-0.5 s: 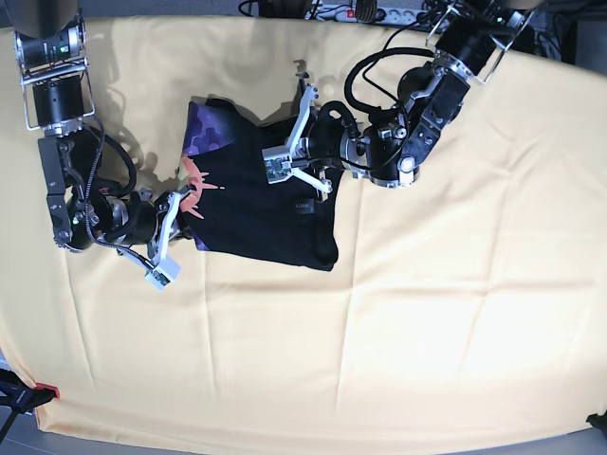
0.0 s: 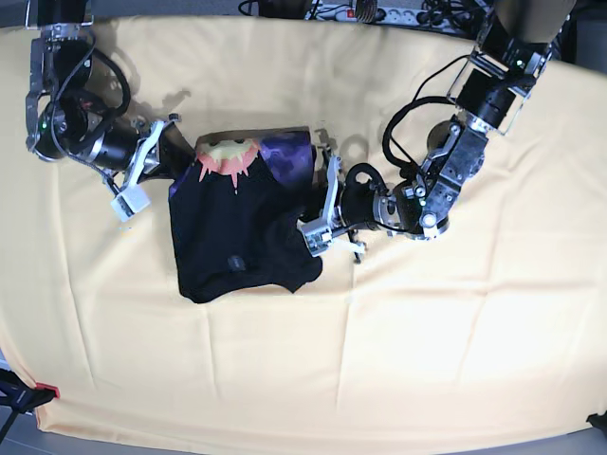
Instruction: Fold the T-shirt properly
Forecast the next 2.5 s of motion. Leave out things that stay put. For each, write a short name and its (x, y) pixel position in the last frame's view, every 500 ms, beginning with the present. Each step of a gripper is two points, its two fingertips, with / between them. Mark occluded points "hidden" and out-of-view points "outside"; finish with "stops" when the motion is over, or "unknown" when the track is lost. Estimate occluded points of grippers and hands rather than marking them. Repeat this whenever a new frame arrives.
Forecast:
robot's left gripper: (287, 211)/(287, 211) (289, 210)/(288, 209) (356, 155)/(356, 155) outside outside outside
robot's right gripper: (202, 172)/(201, 173) (142, 205)/(141, 206) (83, 113)/(82, 114) outside outside outside

